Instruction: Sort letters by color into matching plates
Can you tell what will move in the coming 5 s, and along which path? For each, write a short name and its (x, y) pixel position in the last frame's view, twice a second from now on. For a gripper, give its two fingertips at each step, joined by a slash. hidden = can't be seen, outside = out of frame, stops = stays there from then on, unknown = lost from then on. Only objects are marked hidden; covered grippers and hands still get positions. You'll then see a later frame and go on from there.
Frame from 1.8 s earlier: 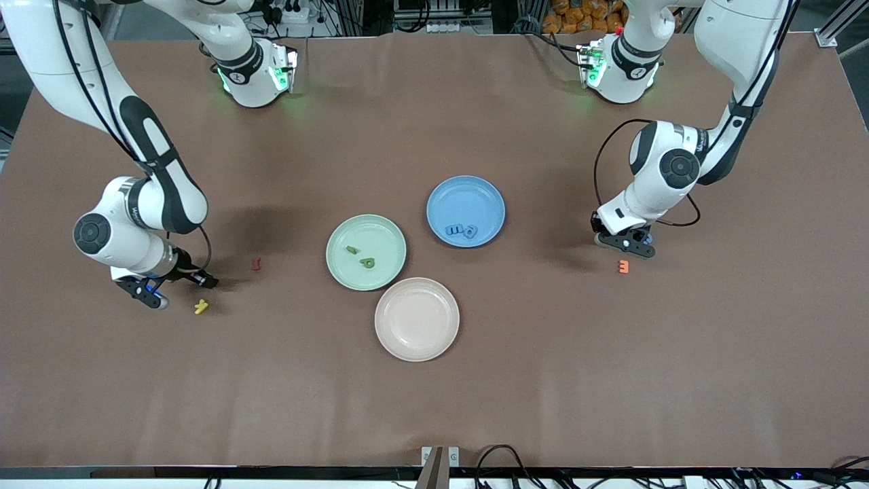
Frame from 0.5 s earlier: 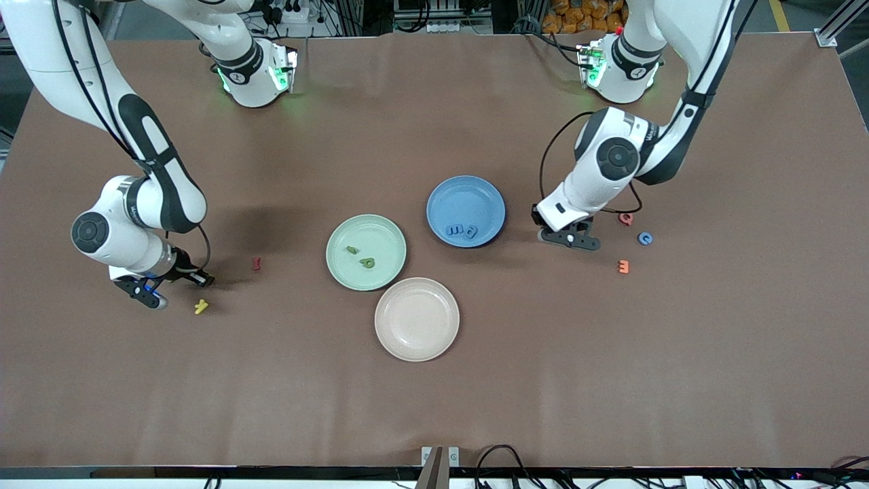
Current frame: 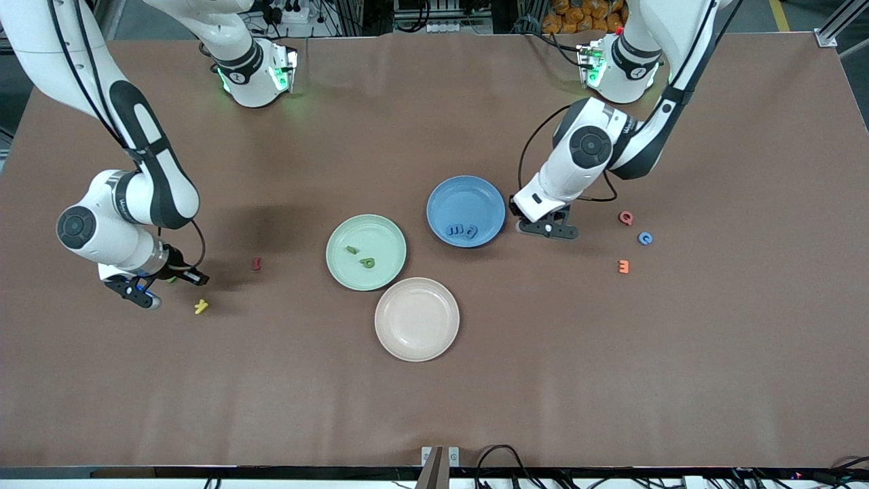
green letter N: (172, 280) (203, 280) (233, 281) (268, 274) (306, 263) (345, 253) (361, 249) stops
robot's left gripper: (522, 220)/(532, 221) (495, 215)/(505, 216) (478, 208)/(489, 208) (472, 207)/(483, 207) (466, 210)/(483, 210) (468, 215)/(502, 214) (497, 221)/(534, 222) (536, 227)/(574, 233) (573, 233)/(610, 240) (607, 237)/(644, 245) (620, 240)/(657, 247)
robot's right gripper: (196, 275)/(206, 280) (212, 278)/(222, 282) (234, 278)/(245, 282) (266, 270)/(278, 273) (303, 260)/(316, 261) (336, 249)/(349, 248) (353, 248)/(366, 247) (343, 250)/(377, 247) (326, 255)/(363, 254) (268, 282)/(307, 286) (205, 295)/(241, 304)

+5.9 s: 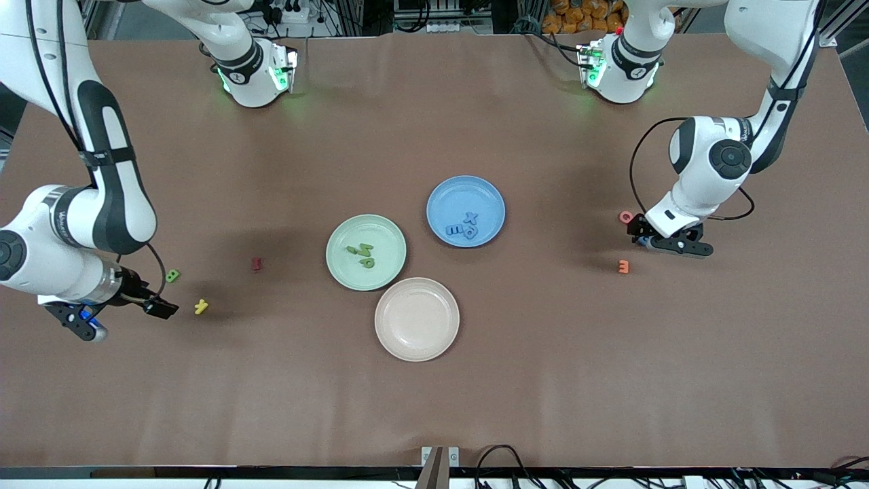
robot's left gripper: (635, 241)/(671, 247) (640, 242)/(675, 246) (639, 242)/(673, 245) (632, 239)/(662, 241) (631, 239)/(658, 241) (634, 240)/(653, 241) (637, 241)/(650, 242) (633, 243)/(646, 245) (621, 251)/(634, 253) (597, 249)/(610, 250) (573, 242)/(586, 243)
robot's right gripper: (147, 288)/(174, 309) (144, 291)/(163, 319) (146, 282)/(163, 309) (150, 268)/(167, 294) (155, 266)/(171, 291) (161, 266)/(178, 291) (166, 270)/(180, 289) (166, 272)/(177, 286) stops

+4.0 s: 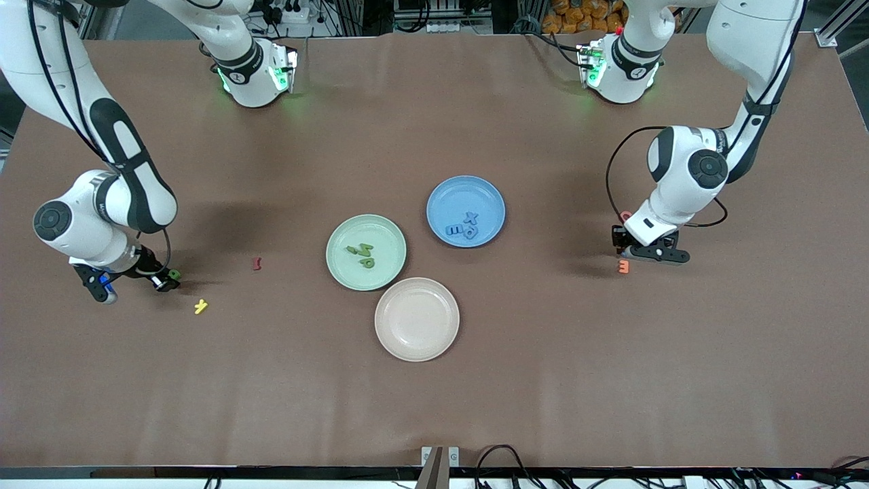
robot's left gripper: (620, 251)/(633, 253) (595, 248)/(608, 249) (571, 242)/(584, 243) (540, 228)/(553, 229) (516, 216)/(530, 216) (492, 206)/(506, 206) (483, 206)/(496, 206) (477, 207)/(490, 206) (472, 207)/(485, 206) (466, 208)/(492, 206) (461, 208)/(496, 205)
robot's right gripper: (167, 273)/(175, 285) (167, 275)/(174, 284) (169, 277)/(176, 282) (180, 284)/(188, 286) (189, 291)/(198, 292) (210, 296)/(219, 296) (235, 288)/(244, 288) (259, 284)/(268, 285) (285, 275)/(294, 277) (306, 265)/(315, 268) (328, 254)/(337, 257)

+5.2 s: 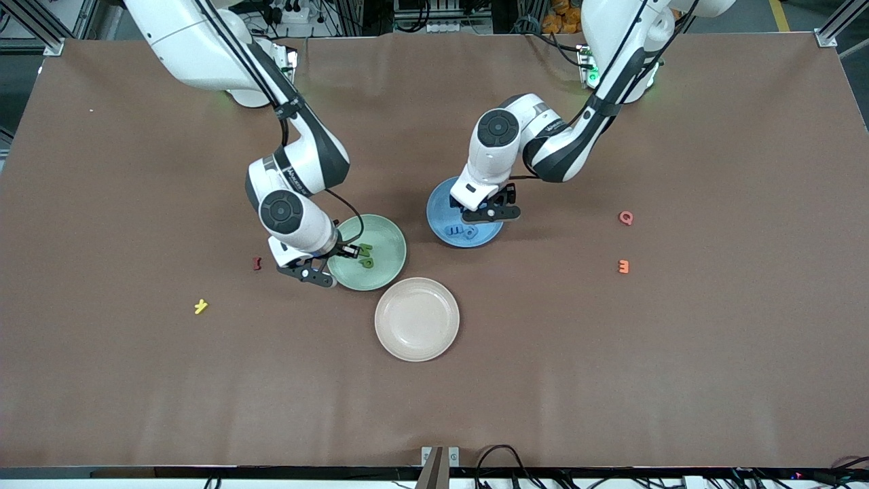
robot's left gripper: (462, 210)/(497, 207) (474, 222)/(510, 219) (497, 229)/(534, 229) (531, 238)/(569, 240) (556, 246)/(596, 248) (587, 252)/(630, 254) (620, 245)/(668, 243) (652, 234)/(703, 231) (680, 216)/(735, 212) (711, 205)/(767, 198) (724, 196)/(782, 191)
robot's right gripper: (338, 250)/(347, 253) (349, 247)/(362, 251) (338, 244)/(371, 255) (290, 267)/(326, 272) (226, 291)/(262, 294) (168, 299)/(206, 301) (127, 300)/(168, 302) (91, 279)/(136, 280) (69, 245)/(119, 245) (63, 207)/(117, 204) (51, 170)/(108, 171)

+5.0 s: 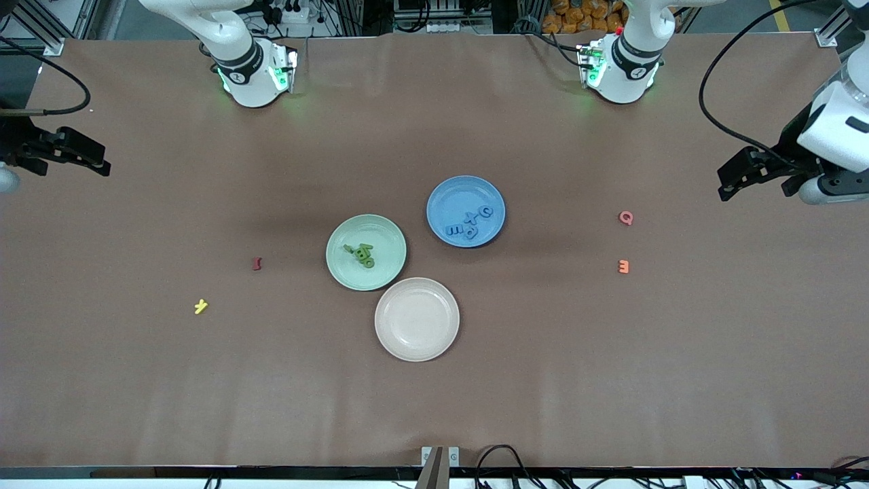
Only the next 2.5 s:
robot's right gripper: (51, 171)/(108, 171) (60, 181)/(116, 185) (57, 182)/(113, 187) stops

